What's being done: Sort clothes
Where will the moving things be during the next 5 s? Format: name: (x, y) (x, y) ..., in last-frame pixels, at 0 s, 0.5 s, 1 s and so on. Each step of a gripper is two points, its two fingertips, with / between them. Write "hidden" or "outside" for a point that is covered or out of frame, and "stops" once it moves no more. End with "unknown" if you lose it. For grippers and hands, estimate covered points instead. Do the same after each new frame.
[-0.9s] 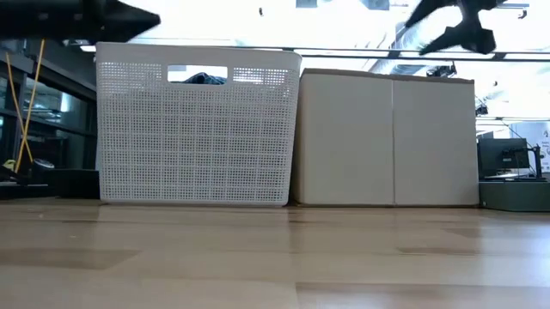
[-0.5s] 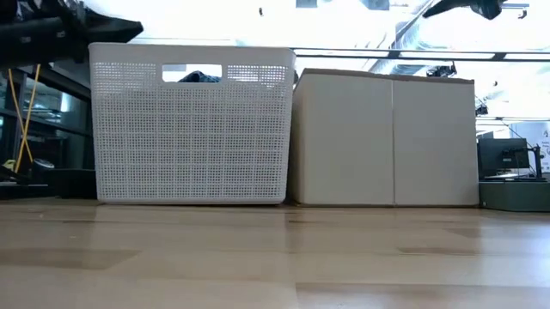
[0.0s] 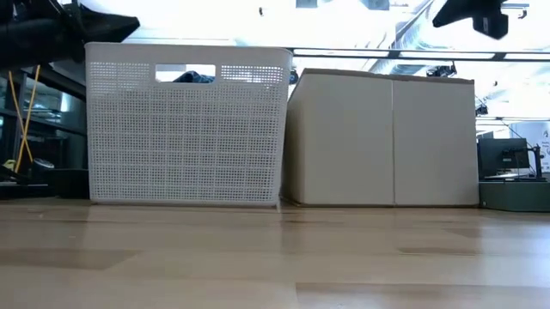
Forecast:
right gripper: (433, 24)/(435, 0) (454, 76)/(441, 5) (454, 98)/(443, 48) (455, 120)/(446, 90) (457, 129)/(449, 108) stops

